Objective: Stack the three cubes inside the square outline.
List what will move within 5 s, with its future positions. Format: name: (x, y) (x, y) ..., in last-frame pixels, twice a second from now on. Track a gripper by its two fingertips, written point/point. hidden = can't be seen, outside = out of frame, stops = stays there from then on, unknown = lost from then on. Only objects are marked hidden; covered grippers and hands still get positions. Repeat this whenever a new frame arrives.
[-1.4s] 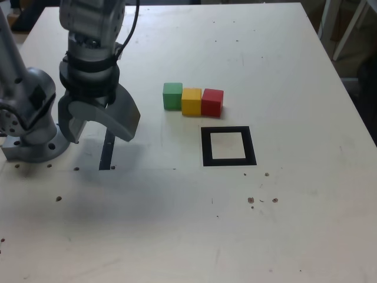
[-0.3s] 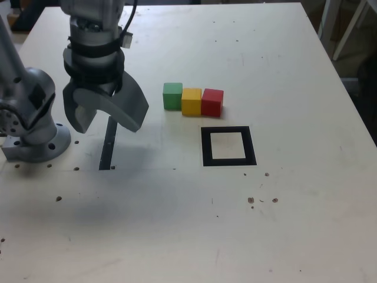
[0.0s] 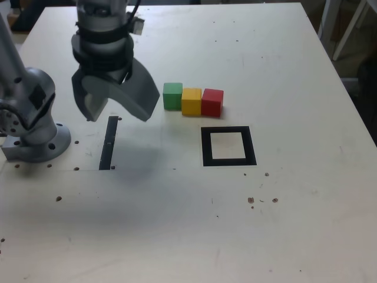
gripper: (150, 129)/(100, 114) (198, 106)/(145, 94) (243, 84)/(191, 83) (238, 79)/(198, 90) (233, 78)/(214, 103) (239, 90)/(225, 115) (236, 98)/(221, 120) (229, 99)/(216, 118) (227, 105)/(215, 122) (227, 115)/(220, 125) (229, 115)/(223, 123)

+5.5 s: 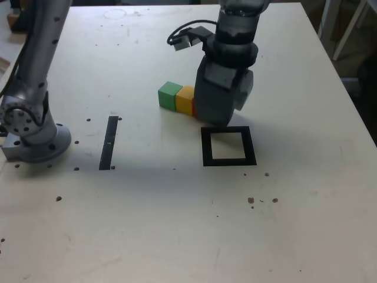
red cube: (205, 106) (210, 115) (215, 123) (219, 131) (225, 138) stops
gripper: (225, 115)/(216, 123) (224, 127)/(207, 129) (219, 139)/(200, 137) (229, 158)/(210, 155) (244, 162)/(215, 158) (261, 164)/(209, 155) (245, 124)/(198, 130) (218, 101)/(190, 117) (213, 95)/(192, 110) (206, 100)/(187, 113) (204, 105)/(189, 115)

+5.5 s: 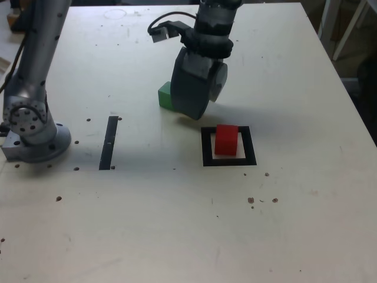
yellow cube: hidden (186, 101) (198, 91) (221, 78) (224, 93) (226, 108) (228, 117) (229, 122) stops
gripper: (197, 110)/(189, 116) (196, 110)/(188, 116) (211, 97)/(201, 102) (232, 87)/(216, 87) (238, 108)/(220, 105) (234, 125)/(215, 121) (234, 131)/(215, 127) (251, 138)/(216, 129) (264, 142)/(214, 129) (222, 114)/(175, 110) (183, 106)/(147, 110)

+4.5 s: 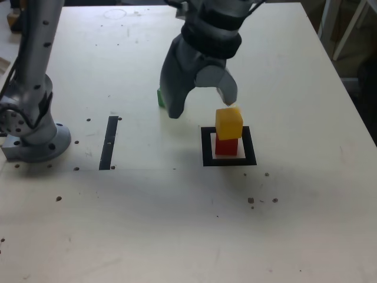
green cube: (170, 96) (170, 96) (170, 96) (170, 96) (170, 96) (170, 96) (169, 96) (174, 88) (191, 77) (217, 78) (227, 83)
gripper: (222, 114)/(175, 110) (183, 106)/(147, 110) (184, 100)/(154, 106) (186, 100)/(159, 106) (185, 97)/(164, 102) (174, 102)/(163, 104) (175, 100)/(165, 102) (174, 96)/(164, 97) (193, 78)/(179, 77) (222, 84)/(205, 82) (234, 89)/(216, 87)

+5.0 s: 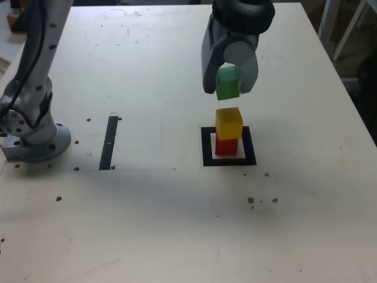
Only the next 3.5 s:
green cube: (227, 83) (229, 94) (230, 97) (229, 104) stops
gripper: (234, 89)/(216, 87) (237, 100)/(219, 97) (238, 104)/(216, 101) (265, 109)/(211, 100) (253, 80)/(196, 75) (180, 77)/(123, 72) (133, 117)/(80, 110) (132, 135)/(80, 128)

